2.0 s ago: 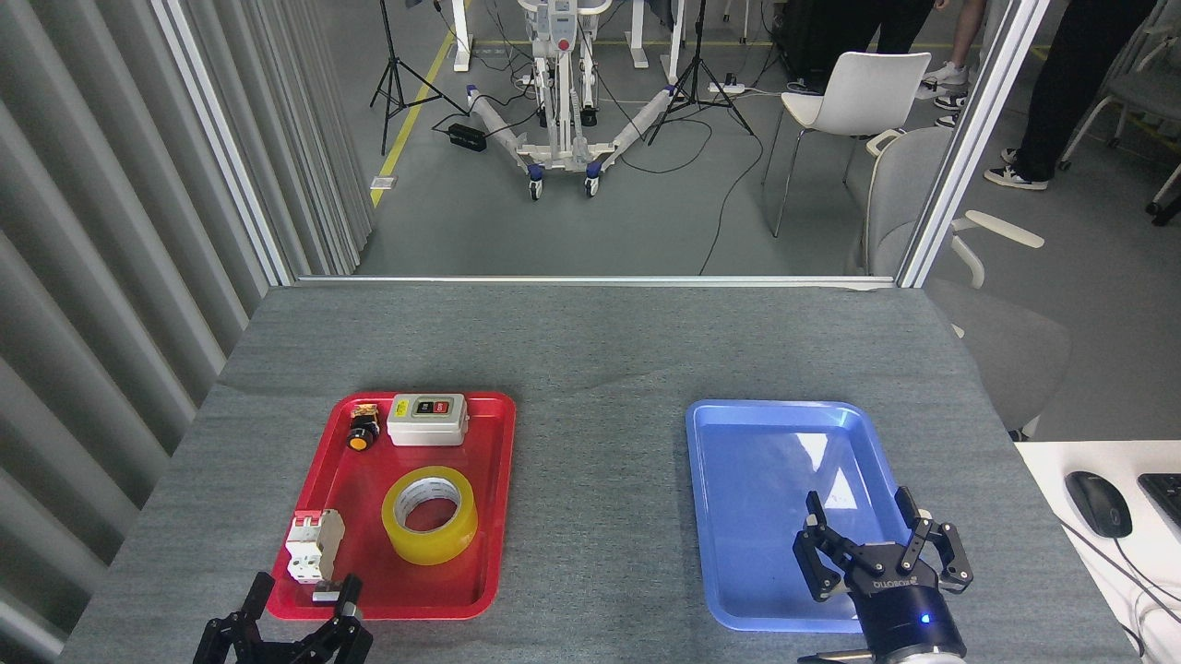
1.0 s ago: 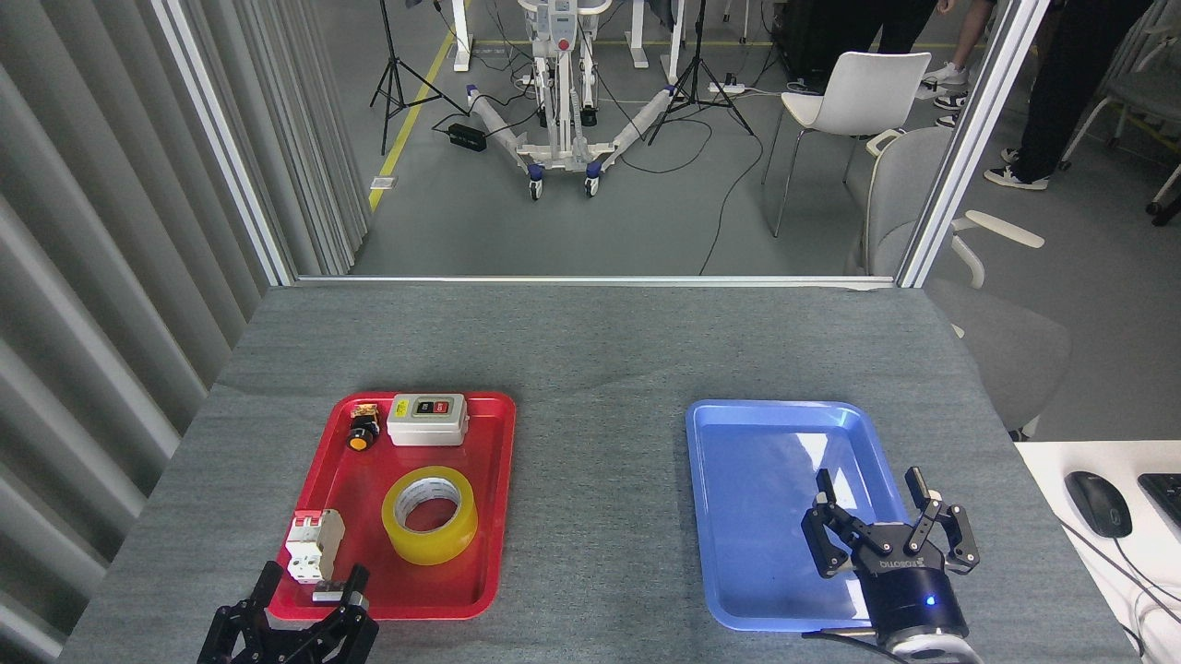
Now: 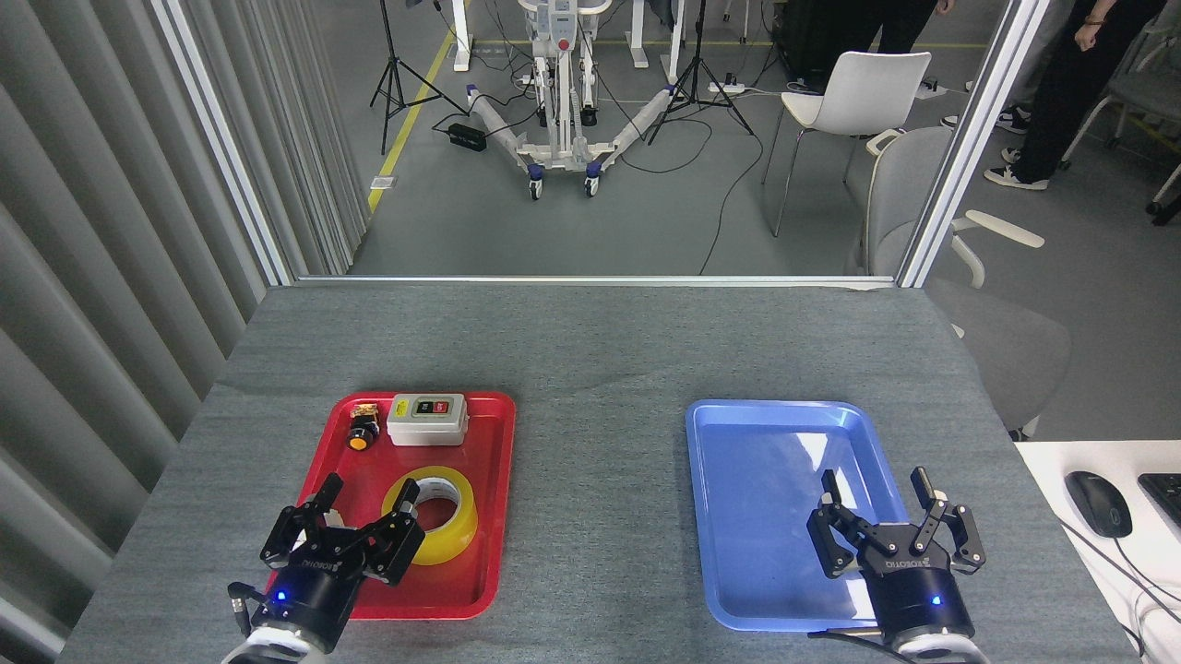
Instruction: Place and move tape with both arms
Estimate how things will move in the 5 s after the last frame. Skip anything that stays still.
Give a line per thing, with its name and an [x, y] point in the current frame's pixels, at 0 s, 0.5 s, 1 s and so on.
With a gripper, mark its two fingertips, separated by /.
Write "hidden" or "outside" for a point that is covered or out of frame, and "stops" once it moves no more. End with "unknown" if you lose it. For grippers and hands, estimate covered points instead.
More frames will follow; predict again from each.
yellow tape roll: [430, 515] [430, 515] [430, 515] [430, 515] [430, 515] [430, 515] [430, 515] [430, 515] [434, 514] [449, 513] [461, 513]
robot's left gripper: [340, 471]/[410, 476] [348, 441]/[412, 447] [333, 422]/[398, 432] [355, 439]/[417, 454] [364, 452]/[424, 469] [364, 459]/[427, 471] [368, 491]/[434, 496] [378, 506]/[435, 512] [392, 505]/[423, 508] [406, 502]/[422, 504] [431, 506]/[431, 506]

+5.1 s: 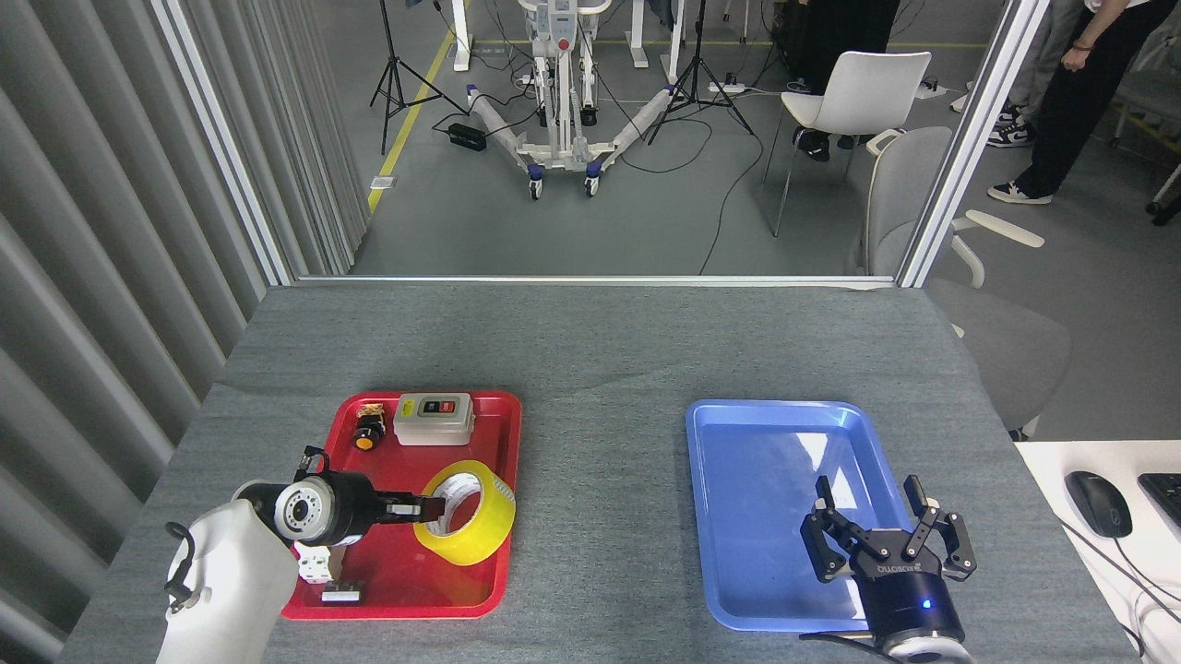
yellow tape roll: [463, 513] [491, 494] [527, 513] [584, 562] [613, 575] [625, 565] [626, 563] [629, 568] [627, 546] stops
robot's left gripper: [436, 502]/[436, 502] [470, 486]/[470, 486] [497, 480]/[497, 480] [576, 548]/[576, 548] [613, 559]/[613, 559] [613, 548]/[613, 548] [611, 547]/[611, 547] [612, 551]/[612, 551] [612, 531]/[612, 531] stops
robot's right gripper: [907, 477]/[825, 479] [908, 466]/[826, 468] [915, 453]/[846, 461] [916, 448]/[887, 447] [811, 448]/[794, 450] [854, 399]/[846, 392] [792, 485]/[785, 479] [698, 552]/[699, 553] [697, 601]/[706, 606] [669, 575]/[680, 589] [615, 543]/[621, 558]

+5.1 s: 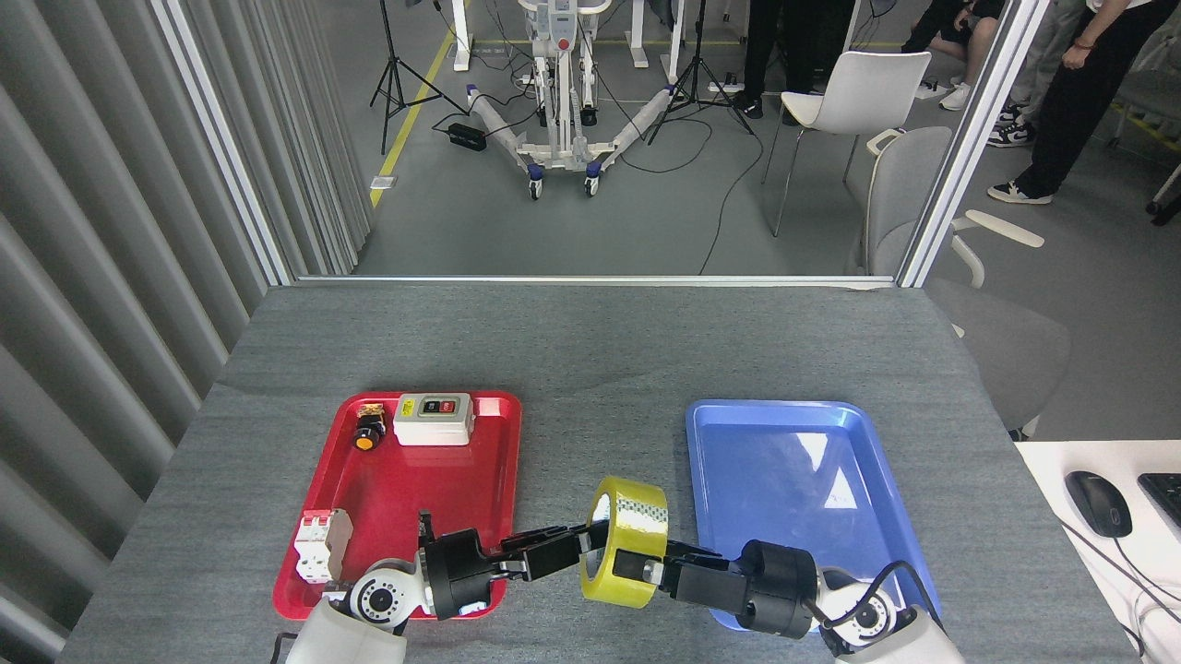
yellow tape roll: [624, 542] [622, 538] [626, 541] [636, 546] [635, 535] [756, 484] [829, 465] [838, 466] [834, 471] [812, 492] [808, 492]
robot's left gripper: [608, 528]/[608, 528] [608, 525]/[608, 525] [605, 522]/[607, 523] [576, 510]/[593, 511] [553, 503]/[572, 504] [447, 460]/[468, 453] [289, 394]/[354, 402] [333, 459]/[406, 457] [321, 449]/[395, 446] [306, 453]/[380, 450] [296, 456]/[370, 455]
robot's right gripper: [612, 543]/[618, 558] [615, 534]/[618, 543] [624, 529]/[625, 535] [625, 540]/[627, 546] [630, 535]/[632, 539] [742, 485]/[742, 485] [814, 478]/[814, 478] [803, 472]/[803, 472] [798, 468]/[798, 468] [778, 488]/[775, 487] [781, 489]/[762, 486]

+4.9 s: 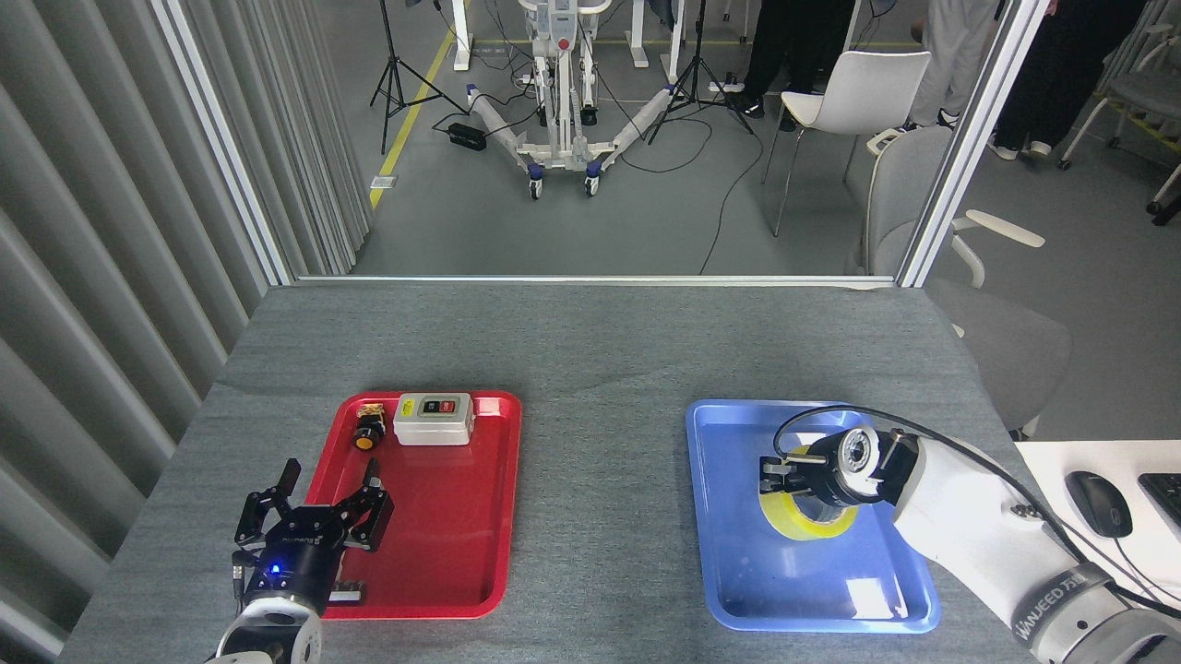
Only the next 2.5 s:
yellow tape roll: [808, 492] [801, 493] [783, 499] stops
robot's left gripper: [297, 456]/[371, 454] [275, 442]/[351, 442] [266, 444]/[342, 444] [264, 429]/[341, 428] [287, 454]/[361, 457] [316, 464]/[393, 470]
robot's right gripper: [779, 491]/[766, 489] [785, 488]/[760, 484] [797, 484]/[755, 478] [840, 422]/[788, 419] [916, 367]/[843, 375] [946, 478]/[867, 478]

